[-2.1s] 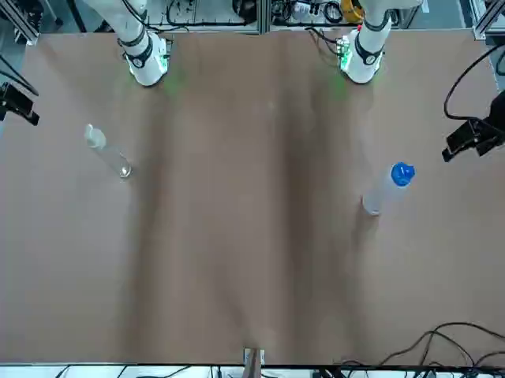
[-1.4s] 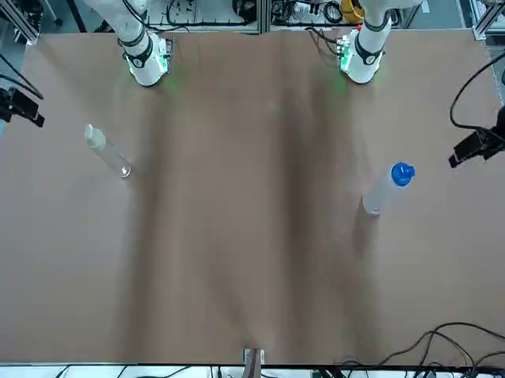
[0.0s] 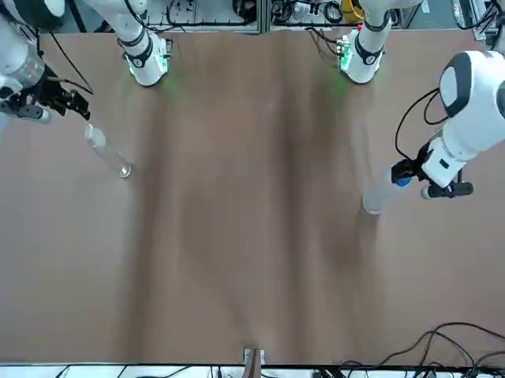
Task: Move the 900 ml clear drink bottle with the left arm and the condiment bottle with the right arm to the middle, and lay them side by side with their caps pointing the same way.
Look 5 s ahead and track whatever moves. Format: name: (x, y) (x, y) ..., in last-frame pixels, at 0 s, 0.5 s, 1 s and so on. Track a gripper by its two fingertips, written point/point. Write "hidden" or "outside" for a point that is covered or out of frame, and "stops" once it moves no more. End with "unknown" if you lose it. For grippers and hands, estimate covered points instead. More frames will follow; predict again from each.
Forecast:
slim clear bottle with white cap: (107, 152) (108, 153) (108, 153) (108, 153) (108, 153) (108, 153) (106, 154) (103, 158) (120, 161) (160, 179) (200, 190)
wide translucent bottle with blue cap: (387, 189) (387, 189) (387, 189) (387, 189) (388, 189) (391, 188) (387, 190) (367, 196) (339, 192) (323, 196) (314, 201)
left gripper: (88, 119)/(88, 106) (90, 128)/(90, 115) (91, 134)/(92, 122) (94, 140)/(95, 127) (97, 140)/(97, 129) (96, 139)/(96, 128) (94, 140)/(94, 129) (90, 143)/(92, 133) (111, 147)/(114, 139) (151, 166)/(158, 160) (192, 184)/(201, 180)
right gripper: (394, 183)/(394, 168) (392, 180)/(392, 166) (390, 180)/(390, 166) (391, 180)/(391, 166) (391, 180)/(391, 167) (394, 180)/(394, 168) (392, 185)/(392, 171) (378, 195)/(377, 178) (353, 200)/(348, 177) (340, 207)/(336, 177) (332, 212)/(327, 181)

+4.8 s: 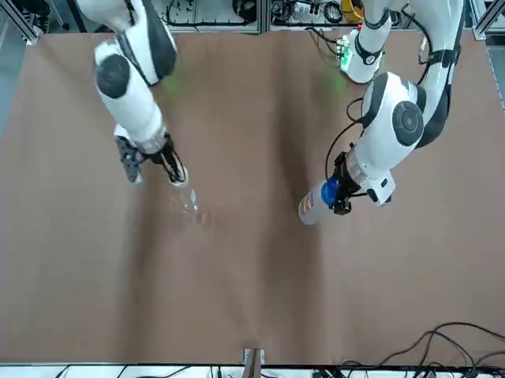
slim clear bottle with white cap: (184, 191) (223, 189) (232, 186) (241, 184) (239, 187) (235, 191) (232, 193) stops
wide translucent bottle with blue cap: (319, 202) (308, 200) (306, 198) (304, 196) stops
left gripper: (176, 183)/(185, 178) (216, 186)/(225, 182) (225, 182)/(234, 178) (234, 178)/(243, 175) (234, 179)/(242, 175) (232, 182)/(239, 177) (229, 185)/(236, 180) (230, 190)/(236, 183) (232, 190)/(241, 180) (228, 184)/(243, 173) (216, 175)/(240, 165)
right gripper: (336, 213)/(332, 181) (325, 212)/(320, 180) (323, 213)/(318, 180) (321, 215)/(316, 180) (325, 209)/(321, 183) (330, 202)/(327, 187) (327, 195)/(323, 182) (320, 192)/(307, 176) (317, 190)/(296, 175) (316, 188)/(293, 174) (316, 186)/(292, 172)

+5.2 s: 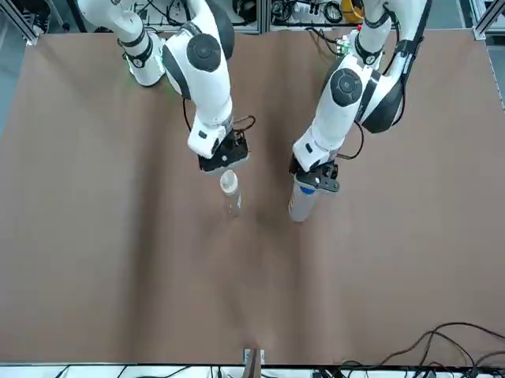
wide translucent bottle with blue cap: (304, 195) (304, 195) (306, 195) (308, 195) (308, 197) (307, 198) (305, 198) (305, 201) (306, 204) stops
left gripper: (211, 171)/(239, 162) (211, 179)/(234, 171) (213, 185)/(230, 173) (216, 190)/(225, 174) (221, 191)/(225, 174) (228, 191)/(229, 175) (231, 197)/(230, 182) (231, 192)/(230, 181) (229, 189)/(229, 178) (227, 187)/(229, 176) (225, 183)/(232, 175)
right gripper: (316, 185)/(292, 172) (316, 186)/(295, 174) (315, 189)/(301, 174) (313, 194)/(309, 174) (315, 200)/(315, 177) (318, 205)/(315, 180) (316, 205)/(314, 180) (316, 209)/(314, 183) (317, 212)/(315, 186) (317, 215)/(317, 189) (318, 218)/(320, 191)

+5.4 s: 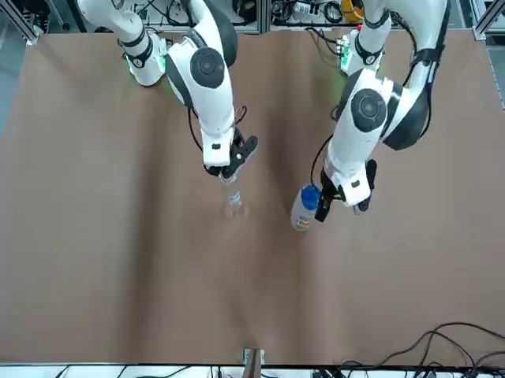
slim clear bottle with white cap: (232, 187) (238, 184) (242, 187) (243, 190) (245, 198) stops
left gripper: (223, 180)/(234, 175) (227, 175)/(241, 171) (234, 176)/(249, 172) (235, 181)/(250, 177) (237, 191)/(252, 187) (236, 193)/(252, 189) (229, 195)/(257, 185) (207, 187)/(238, 177) (144, 182)/(164, 167) (96, 165)/(98, 149) (59, 144)/(61, 134)
right gripper: (319, 221)/(322, 194) (353, 193)/(349, 182) (410, 170)/(408, 152) (429, 142)/(428, 122) (436, 134)/(436, 113) (436, 159)/(436, 139) (436, 161)/(435, 141) (432, 162)/(432, 141) (432, 164)/(432, 143) (437, 164)/(437, 144) (438, 163)/(438, 142)

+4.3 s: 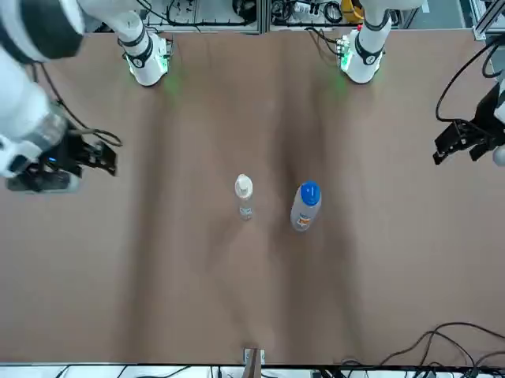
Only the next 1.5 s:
left gripper: (113, 175)/(115, 156) (71, 151)/(72, 139) (50, 141)/(53, 132) (46, 139)/(48, 130)

